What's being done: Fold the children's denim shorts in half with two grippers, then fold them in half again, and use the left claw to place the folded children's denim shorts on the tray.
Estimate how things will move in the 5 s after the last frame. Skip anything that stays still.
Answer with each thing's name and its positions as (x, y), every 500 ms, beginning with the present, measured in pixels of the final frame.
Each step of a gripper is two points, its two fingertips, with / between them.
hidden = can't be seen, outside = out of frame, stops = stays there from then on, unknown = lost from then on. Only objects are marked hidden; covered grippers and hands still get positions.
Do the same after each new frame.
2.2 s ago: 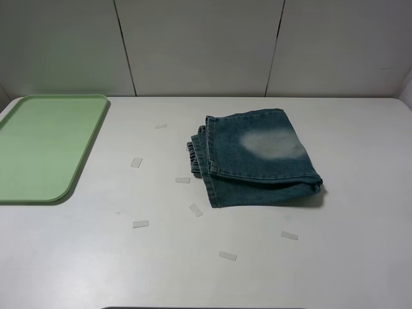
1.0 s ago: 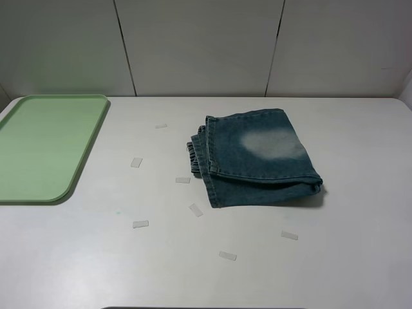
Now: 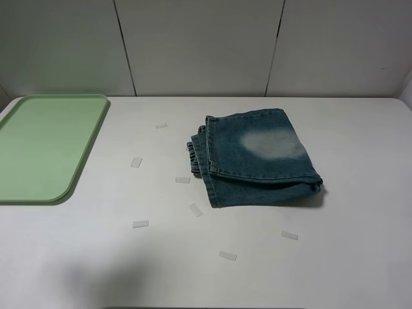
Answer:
folded blue denim shorts: (256, 158) (256, 158) (256, 158) (256, 158) (256, 158) (256, 158) (258, 158) (259, 158) (260, 157) (261, 157) (229, 157)
left gripper: outside outside (109, 155)/(160, 154) (143, 155)/(194, 156) (151, 157)/(201, 156) (169, 158)/(213, 156) (182, 159)/(218, 157) (195, 160)/(223, 158) (203, 160)/(221, 158) (207, 159)/(215, 157) (184, 148)/(190, 146)

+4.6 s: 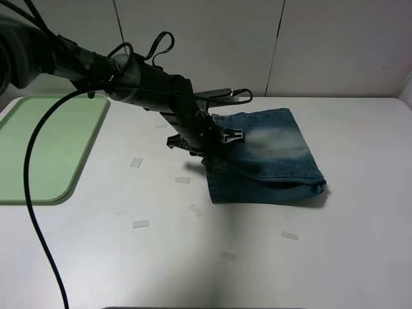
folded blue denim shorts: (261, 157) (225, 156) (189, 156) (138, 153) (92, 141) (67, 138) (50, 139) (40, 139) (35, 139) stops
left gripper: (208, 159)/(214, 157) (181, 146)/(187, 144) (153, 133)/(159, 132) (106, 126)/(112, 125) (59, 119)/(64, 118) (31, 125)/(36, 124) (14, 132)/(19, 131) (6, 135)/(10, 133) (3, 136)/(6, 133) (0, 137)/(2, 133) (0, 129)/(11, 125)

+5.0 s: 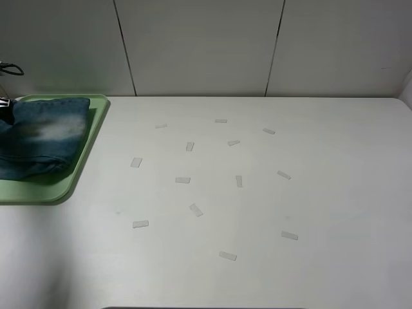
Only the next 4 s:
left gripper: (0, 128)/(12, 124) (0, 127)/(8, 124) (0, 124)/(32, 122) (0, 112)/(26, 109) outside outside outside outside outside

